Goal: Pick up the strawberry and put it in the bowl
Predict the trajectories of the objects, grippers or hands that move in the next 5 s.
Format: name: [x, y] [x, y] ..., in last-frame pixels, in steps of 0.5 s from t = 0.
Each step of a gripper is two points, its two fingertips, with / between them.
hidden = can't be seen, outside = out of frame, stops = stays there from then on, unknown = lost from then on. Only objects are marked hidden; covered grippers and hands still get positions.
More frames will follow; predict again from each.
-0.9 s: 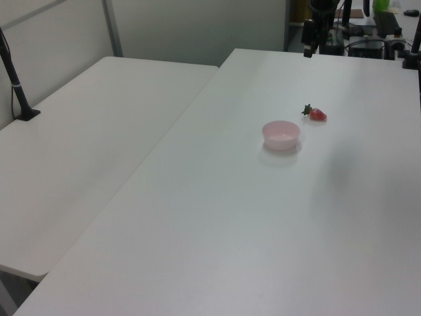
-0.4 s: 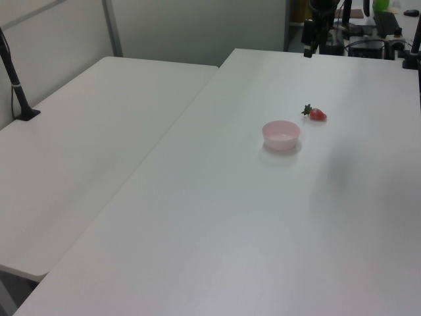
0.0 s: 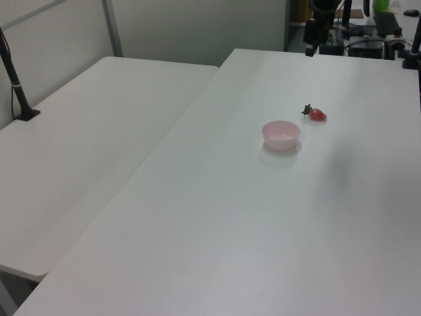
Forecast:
red strawberry: [315, 114] [315, 114] [315, 114] [315, 114] [314, 114] [310, 112] [296, 104] [281, 119] [280, 136] [282, 135] [284, 134]
gripper: [322, 44]/[310, 56] [335, 46]/[328, 59] [323, 90]/[313, 104] [326, 102]/[313, 114] [324, 113]/[313, 122] [316, 117]/[310, 122] [300, 107]/[294, 112] [287, 122]/[280, 127] [289, 130]/[277, 139] [287, 108]/[271, 119] [303, 65]/[284, 74]

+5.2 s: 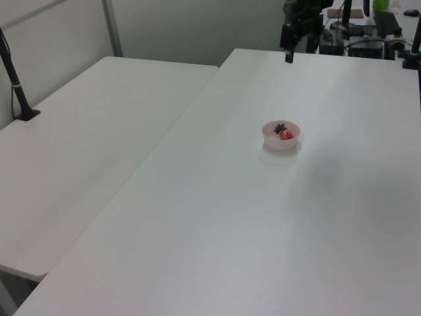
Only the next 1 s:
gripper: [309, 54]/[290, 63] [316, 41]/[301, 51] [317, 40]/[306, 52]

